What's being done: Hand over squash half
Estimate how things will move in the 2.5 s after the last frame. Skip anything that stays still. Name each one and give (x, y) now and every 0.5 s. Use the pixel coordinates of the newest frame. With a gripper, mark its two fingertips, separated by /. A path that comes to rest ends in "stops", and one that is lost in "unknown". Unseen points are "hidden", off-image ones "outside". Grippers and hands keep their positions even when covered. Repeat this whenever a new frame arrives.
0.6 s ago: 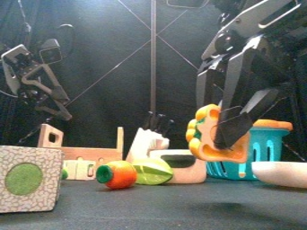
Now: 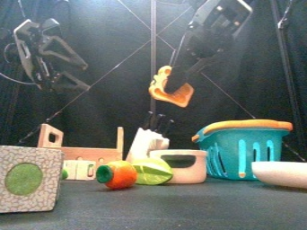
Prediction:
orange squash half: (170, 89) (151, 87) stops
robot's left gripper: (89, 86)/(85, 66) (114, 70)/(103, 44) (135, 86)/(133, 67) (142, 93)/(143, 75) stops
robot's right gripper: (169, 80)/(164, 86) (147, 77)/(149, 83) (146, 75)/(148, 82) (146, 76)/(148, 82) (146, 77)/(149, 84) (146, 81)/(149, 90)

